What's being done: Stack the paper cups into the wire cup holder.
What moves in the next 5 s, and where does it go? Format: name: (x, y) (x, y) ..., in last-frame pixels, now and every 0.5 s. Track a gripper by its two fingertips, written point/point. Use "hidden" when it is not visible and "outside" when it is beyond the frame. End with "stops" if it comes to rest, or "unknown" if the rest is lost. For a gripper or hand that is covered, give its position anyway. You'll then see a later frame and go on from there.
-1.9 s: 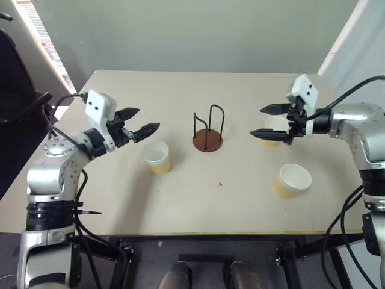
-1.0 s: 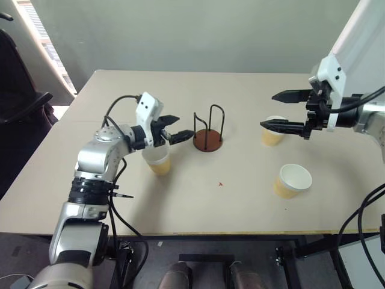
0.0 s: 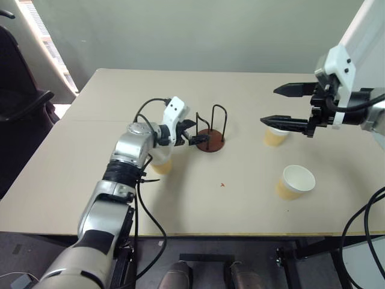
wire cup holder with wooden base: (209, 131) (209, 131) (212, 132) (219, 142) (226, 162) (230, 173) stops
yellow and white paper cup: (276, 131) (276, 131) (276, 131) (276, 131) (276, 131) (276, 131) (276, 131) (276, 131) (276, 131) (268, 123) (249, 119)
left gripper: (196, 123)/(211, 137) (209, 125)/(220, 140) (218, 128)/(221, 132) (224, 140)/(225, 144) (228, 160)/(228, 170) (221, 172)/(222, 194) (208, 159)/(209, 185) (195, 138)/(196, 166) (186, 132)/(191, 160) (177, 128)/(182, 154) (171, 107)/(176, 132)
right gripper: (273, 92)/(260, 119) (268, 99)/(256, 128) (275, 112)/(263, 140) (286, 119)/(275, 147) (296, 123)/(286, 151) (297, 120)/(287, 148) (281, 110)/(271, 134) (279, 117)/(270, 138) (273, 125)/(267, 141) (268, 120)/(264, 125) (253, 120)/(249, 128)

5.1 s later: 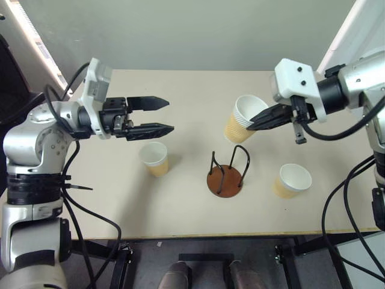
yellow and white paper cup: (245, 119) (237, 139) (232, 160) (230, 168) (230, 168) (230, 168) (230, 168) (230, 168) (230, 168) (232, 168) (235, 169)
yellow and white paper cup: (157, 158) (157, 158) (157, 158) (157, 158) (157, 158) (156, 158) (156, 156) (171, 140) (210, 124) (234, 130) (239, 139)
left gripper: (170, 103)/(174, 128) (169, 104)/(173, 131) (165, 117)/(169, 145) (161, 136)/(164, 166) (155, 146)/(156, 174) (154, 154)/(154, 176) (160, 157)/(160, 165) (170, 144)/(173, 150) (206, 125)/(210, 134) (229, 130)/(232, 140) (234, 138)/(236, 148)
right gripper: (250, 120)/(246, 128) (241, 129)/(238, 142) (236, 119)/(236, 144) (235, 107)/(234, 137) (232, 107)/(231, 135) (232, 105)/(230, 133) (237, 103)/(235, 132) (250, 106)/(248, 136) (271, 119)/(271, 148) (278, 119)/(277, 149) (281, 118)/(278, 148)

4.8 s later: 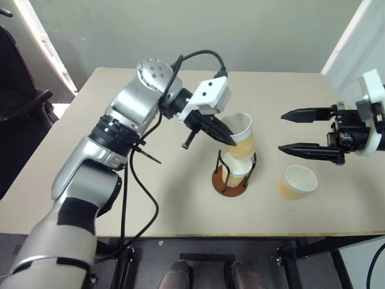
yellow and white paper cup: (239, 135) (238, 143) (238, 157) (238, 165) (238, 165) (238, 165) (238, 165) (238, 165) (238, 165) (235, 165) (233, 166)
yellow and white paper cup: (294, 181) (294, 181) (294, 181) (294, 181) (294, 181) (294, 181) (292, 158) (290, 130) (264, 128) (243, 139) (239, 146)
left gripper: (233, 134)/(236, 144) (235, 144)/(236, 153) (243, 142)/(234, 162) (230, 118)/(222, 147) (192, 109)/(190, 138) (177, 102)/(177, 132) (171, 94)/(171, 124) (165, 88)/(165, 117) (161, 89)/(161, 117) (162, 94)/(161, 123) (165, 95)/(163, 125)
right gripper: (281, 117)/(278, 148) (281, 119)/(278, 149) (285, 119)/(281, 150) (284, 132)/(279, 159) (285, 155)/(279, 180) (296, 173)/(290, 197) (297, 157)/(290, 177) (294, 134)/(287, 147) (269, 134)/(263, 144) (248, 145)/(244, 154) (241, 151)/(242, 161)

